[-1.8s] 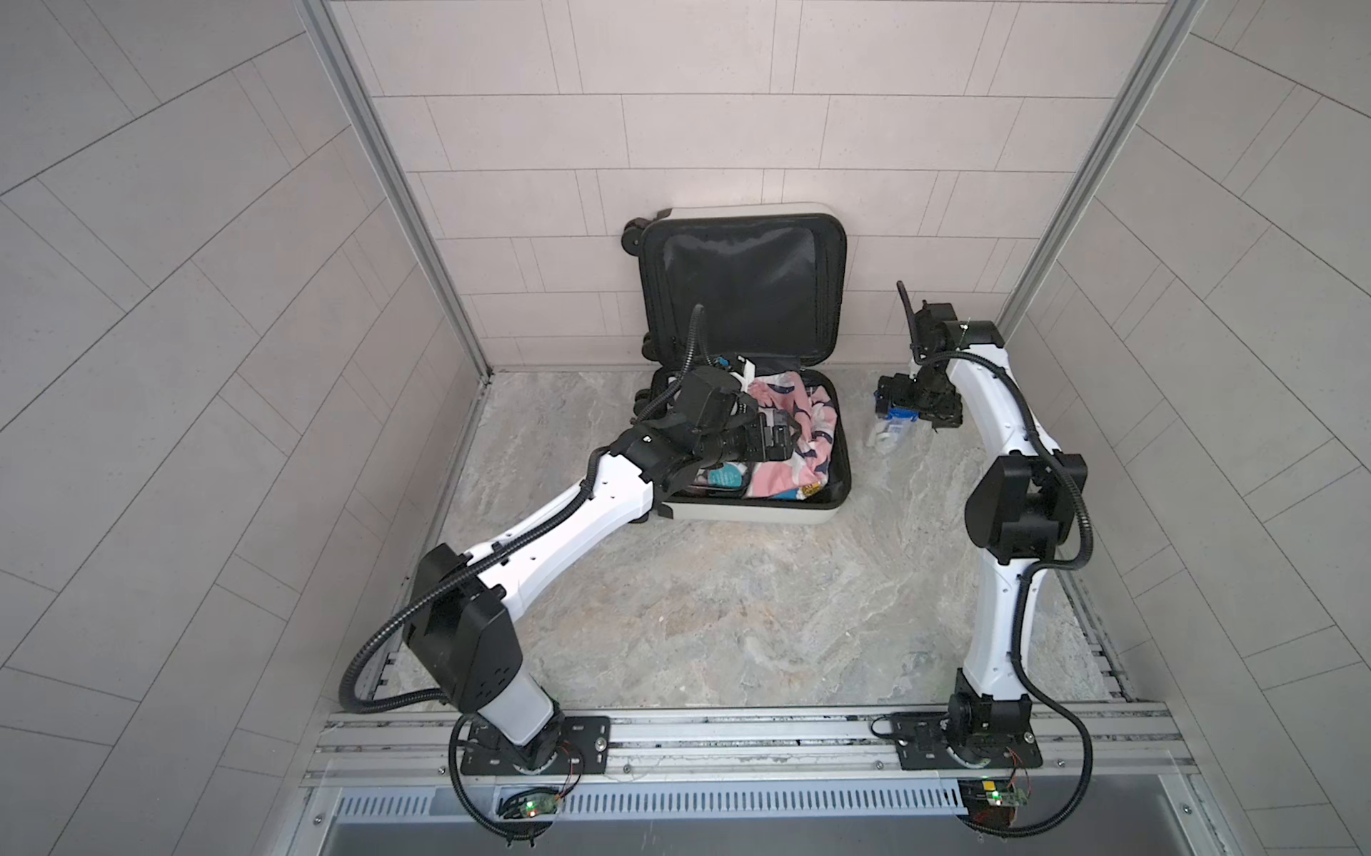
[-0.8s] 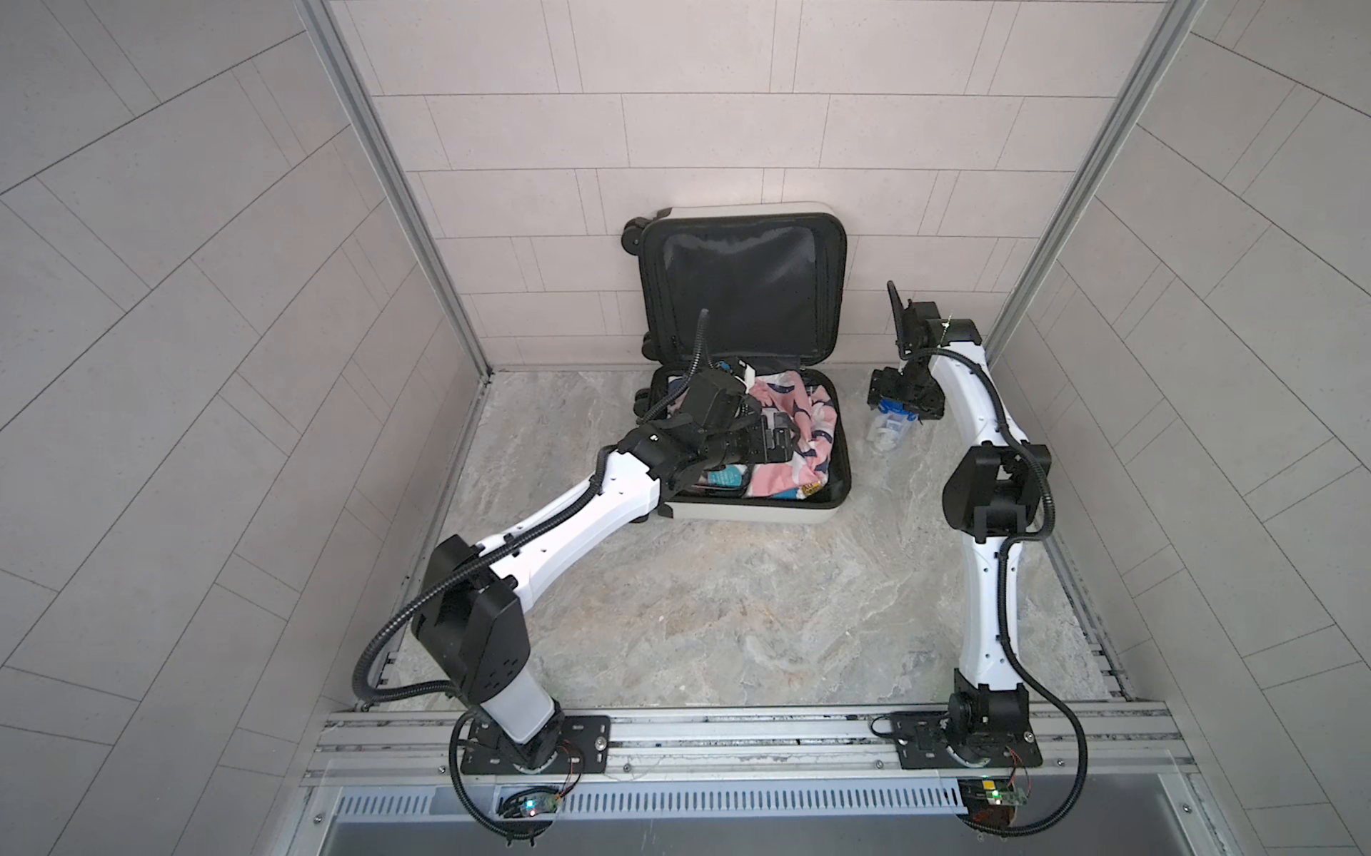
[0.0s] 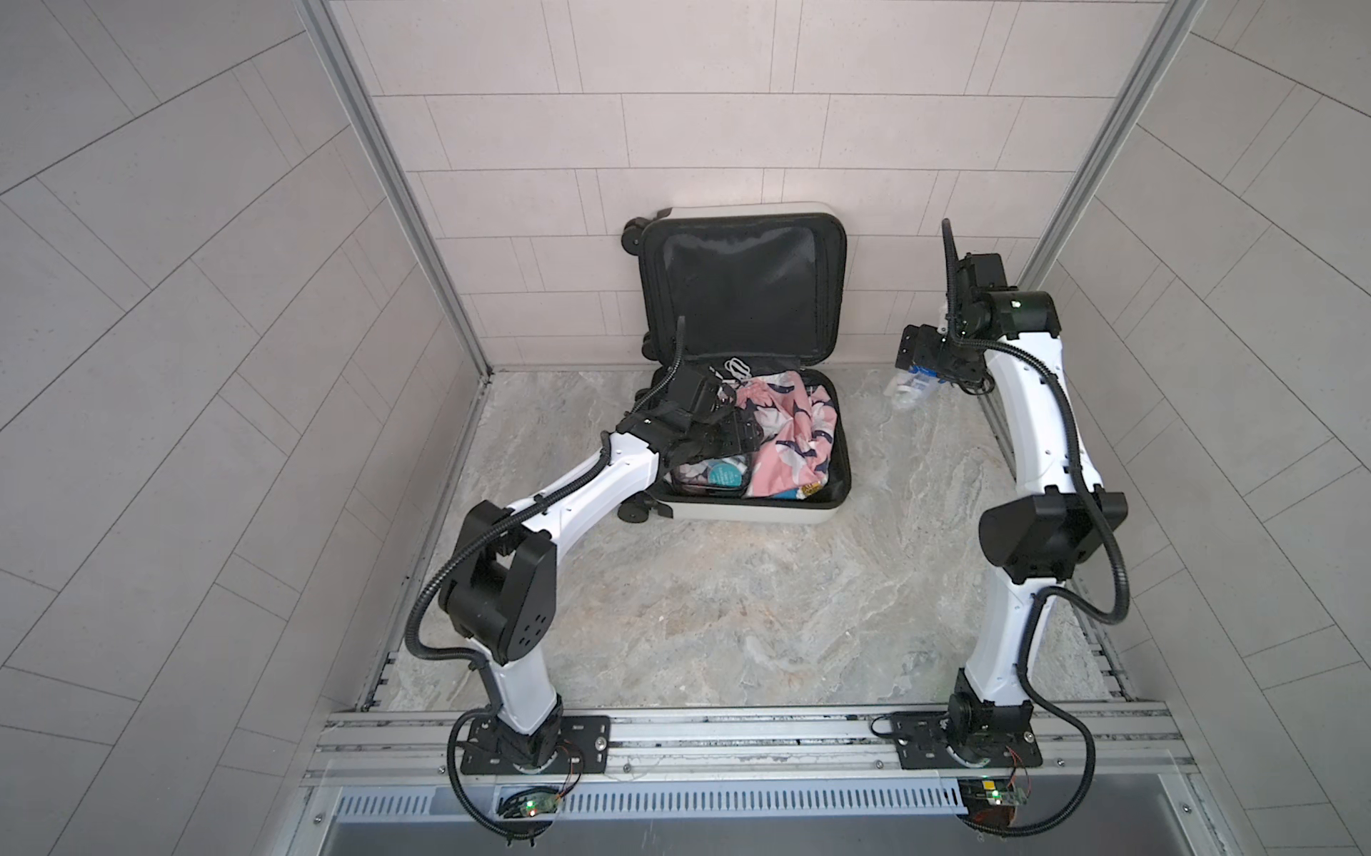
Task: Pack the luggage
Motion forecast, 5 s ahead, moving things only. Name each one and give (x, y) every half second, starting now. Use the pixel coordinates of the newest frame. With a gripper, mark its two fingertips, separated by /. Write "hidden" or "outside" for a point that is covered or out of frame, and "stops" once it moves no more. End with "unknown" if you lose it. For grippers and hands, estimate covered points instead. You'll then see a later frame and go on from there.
clear container with blue lid: (915, 385) (864, 419) (813, 453) (786, 467) stops
left gripper: (752, 449)/(754, 424) (744, 457)/(746, 432) (736, 464)/(738, 440) (731, 467)/(733, 445) (727, 465)/(730, 443) (702, 451)/(702, 428) (653, 428)/(648, 407) (647, 394)/(643, 372) (628, 314)/(632, 279) (613, 295)/(617, 257) (625, 296)/(626, 266)
right gripper: (902, 364)/(940, 377) (852, 396)/(892, 405) (802, 428)/(844, 434) (775, 436)/(815, 440) (773, 413)/(808, 419) (770, 407)/(807, 414) (760, 439)/(801, 444) (758, 420)/(795, 428) (766, 370)/(793, 369) (843, 340)/(848, 308) (853, 375)/(853, 348)

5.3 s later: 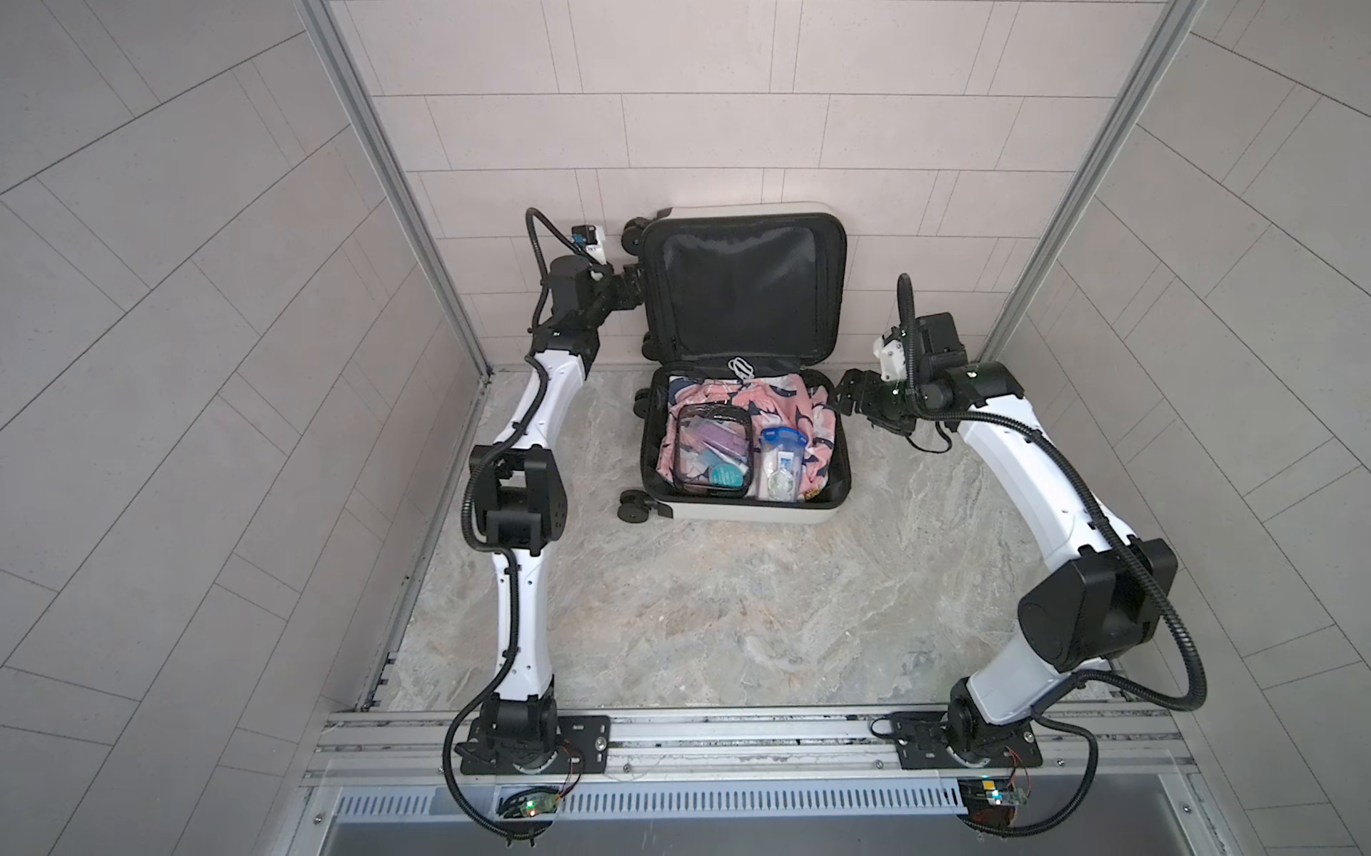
white hard-shell suitcase: (743, 368) (743, 368) (740, 368) (739, 368) (737, 383) (739, 411) (744, 441) (745, 454) (745, 454) (744, 452) (739, 438)
clear toiletry pouch with black trim: (713, 449) (713, 449) (713, 449) (713, 449) (720, 469) (713, 484) hidden hidden hidden hidden hidden
left gripper: (641, 297)/(641, 270) (645, 293)/(645, 270) (640, 296)/(640, 273) (641, 300)/(641, 276) (632, 342)/(632, 317) (641, 428)/(638, 402) (650, 512)/(657, 468) (639, 482)/(647, 442) (583, 392)/(574, 363) (587, 436)/(594, 411) (615, 453)/(621, 429)
right gripper: (840, 411)/(844, 383) (827, 426)/(831, 398) (812, 484)/(823, 459) (810, 546)/(820, 526) (816, 529)/(831, 509) (818, 529)/(833, 509) (857, 539)/(847, 514) (870, 552)/(850, 528) (843, 561)/(829, 544) (836, 554)/(819, 538) (833, 508)/(819, 486)

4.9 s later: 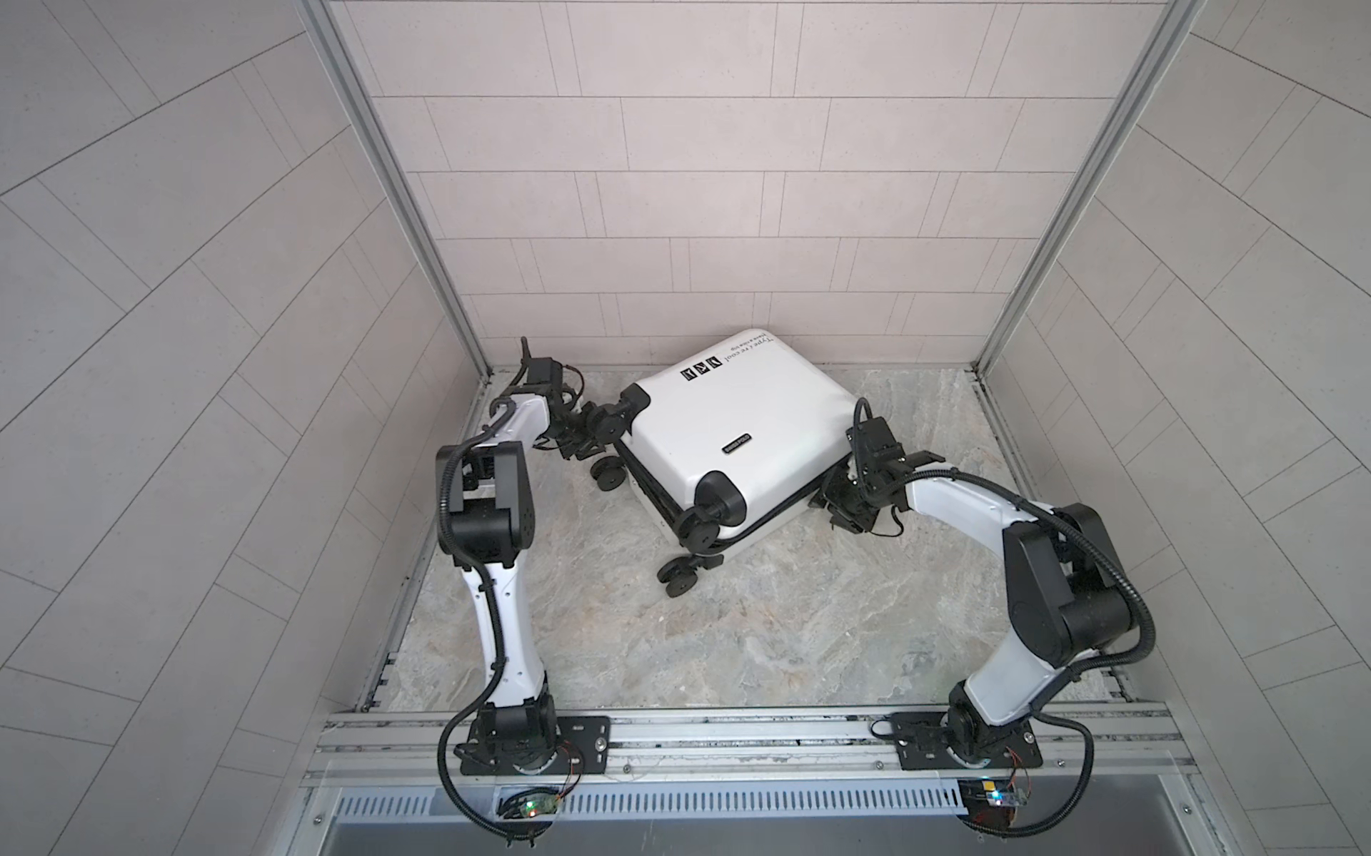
white hard-shell suitcase: (737, 443) (749, 418) (757, 413) (760, 413) (760, 413) (760, 413) (760, 411) (788, 409) stops
left gripper: (606, 443)/(613, 419) (649, 493)/(652, 469) (665, 486)/(660, 463) (658, 460)/(646, 439) (659, 473)/(651, 454) (660, 486)/(655, 469) (679, 488)/(677, 473) (726, 486)/(722, 471) (709, 490)/(710, 473) (694, 495)/(697, 478) (687, 494)/(691, 476)
right gripper: (829, 518)/(814, 499) (850, 466)/(841, 438) (869, 456)/(858, 426) (888, 456)/(867, 434) (862, 465)/(851, 440) (835, 475)/(835, 447) (833, 464)/(833, 432) (870, 452)/(870, 417) (807, 470)/(806, 440) (755, 488)/(750, 460) (741, 493)/(728, 462)

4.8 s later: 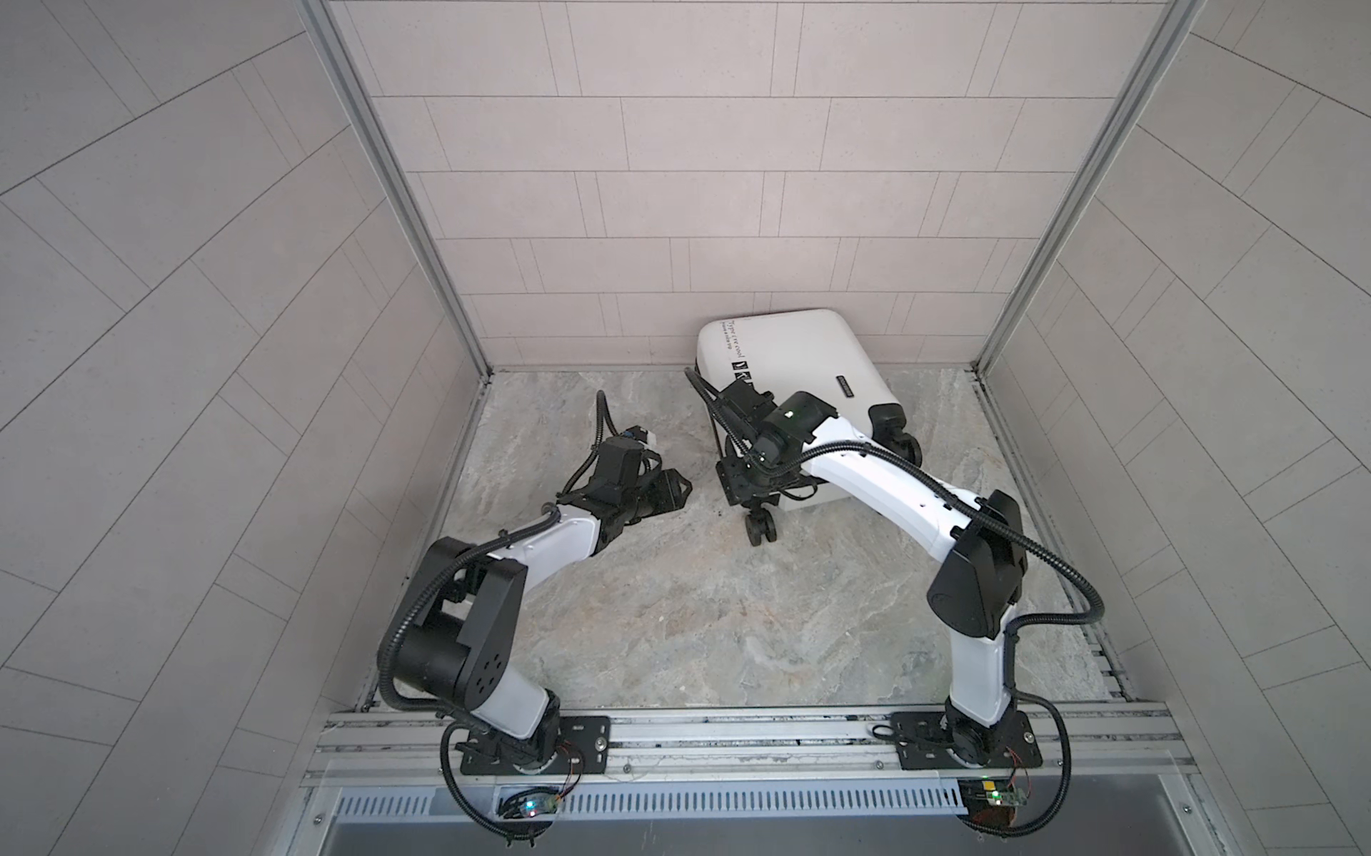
left gripper: (688, 499)/(690, 481) (685, 488)/(692, 469) (701, 481)/(710, 464) (712, 475)/(721, 460) (713, 471)/(724, 456) (712, 471)/(723, 457) (712, 471)/(722, 458) (718, 477)/(727, 466) (730, 489)/(739, 480) (754, 509)/(760, 496) (753, 520)/(760, 506)
right gripper: (735, 499)/(724, 469) (750, 484)/(735, 452) (751, 481)/(736, 449) (752, 478)/(737, 446) (753, 476)/(738, 444) (754, 474)/(739, 442) stops

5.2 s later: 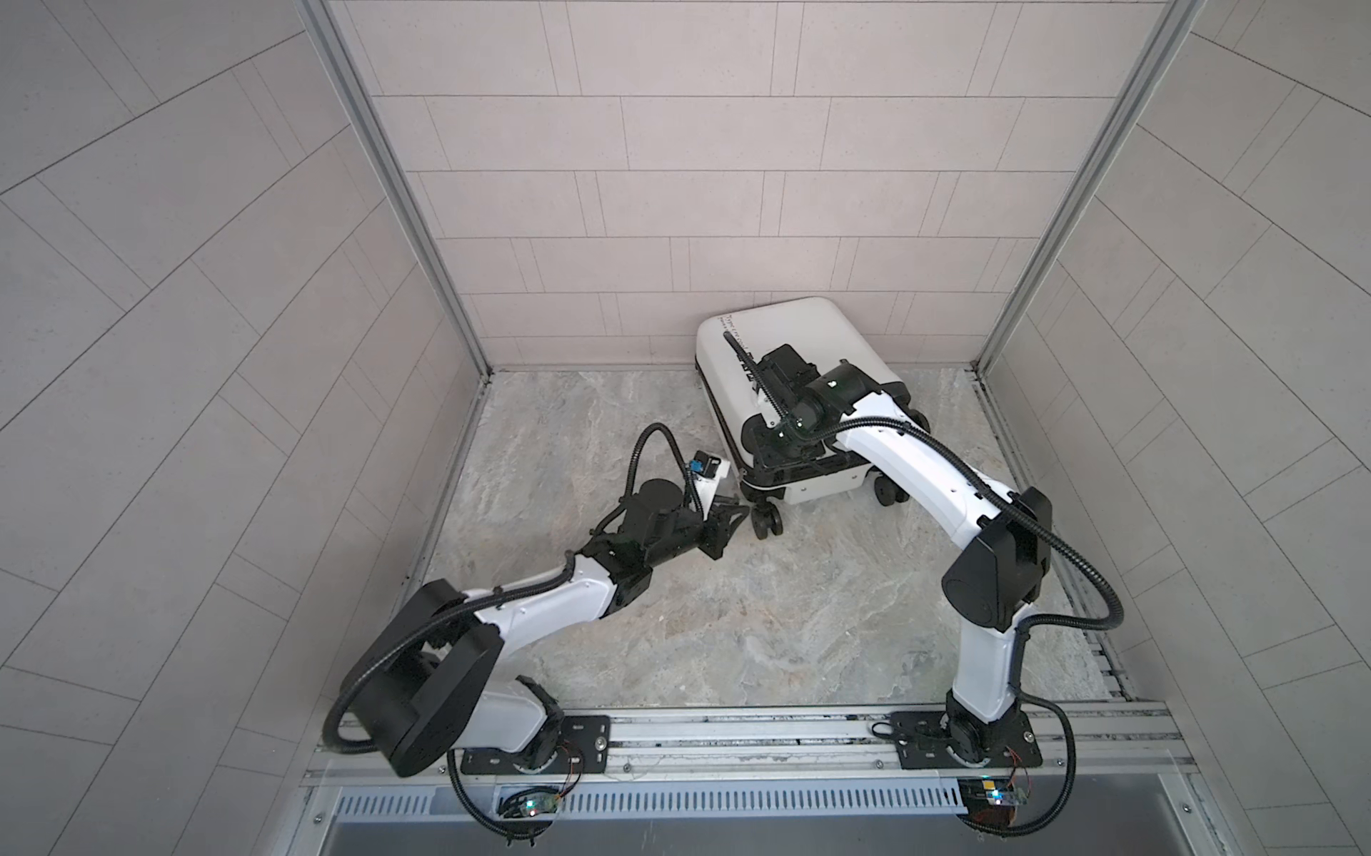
left gripper: (741, 520)/(750, 507) (698, 516)/(705, 467) (717, 510)/(725, 483) (733, 504)/(741, 492) (734, 497)/(741, 487) (739, 494)/(745, 486) stops

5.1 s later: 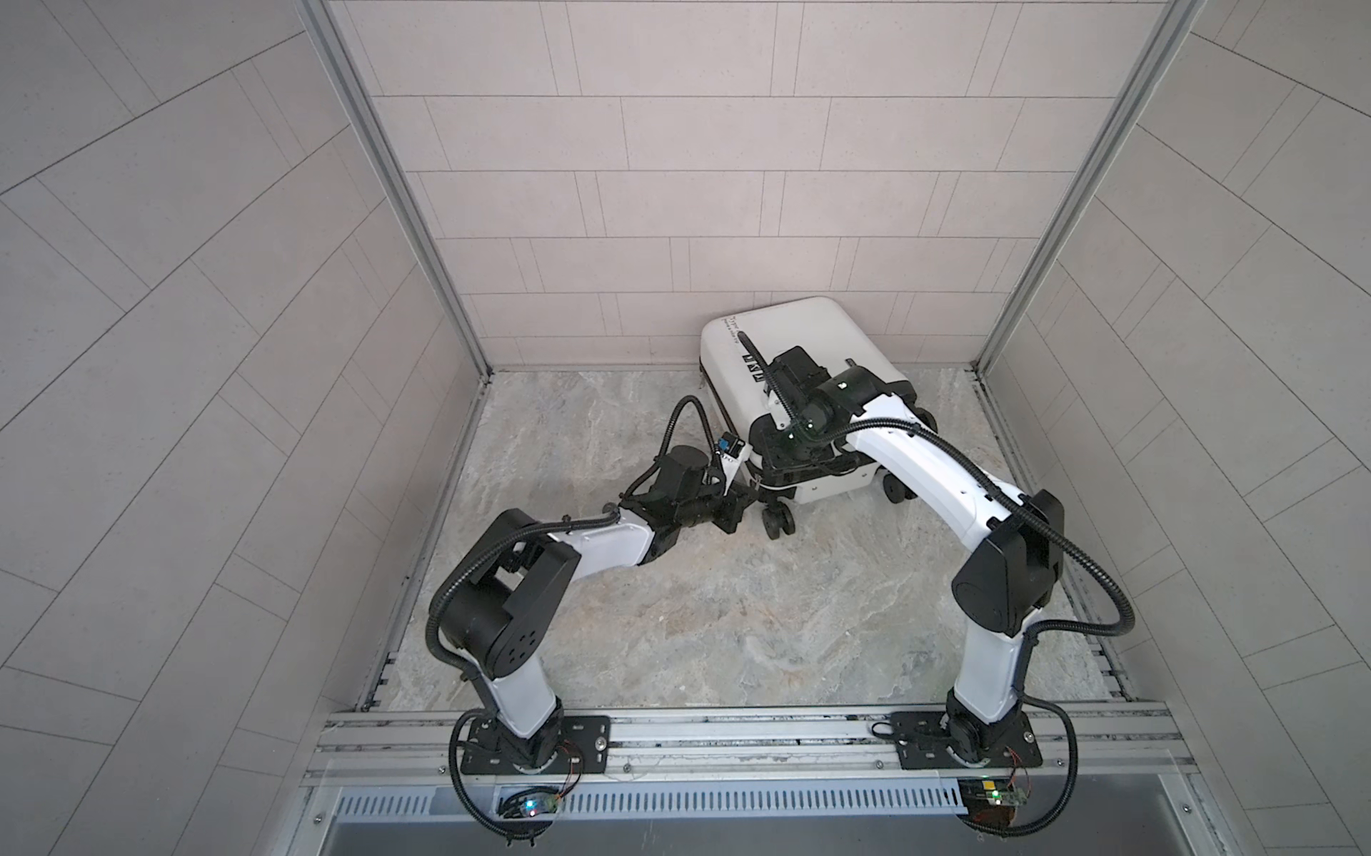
left gripper: (750, 501)/(756, 490) (757, 508)/(763, 495) (765, 514)/(770, 502) (770, 523)/(776, 508) (781, 528)/(790, 513) (757, 538)/(764, 502) (778, 507)/(788, 469) (805, 492)/(813, 458) (794, 484)/(806, 459) (779, 484)/(794, 463) (778, 485)/(793, 464)
right gripper: (769, 469)/(756, 439) (767, 469)/(754, 439) (767, 469)/(754, 439) (767, 472)/(754, 442) (770, 478)/(761, 448) (805, 476)/(803, 443) (829, 488)/(833, 455) (831, 509)/(832, 480) (825, 519)/(823, 495) (812, 521)/(810, 499) (798, 521)/(797, 499)

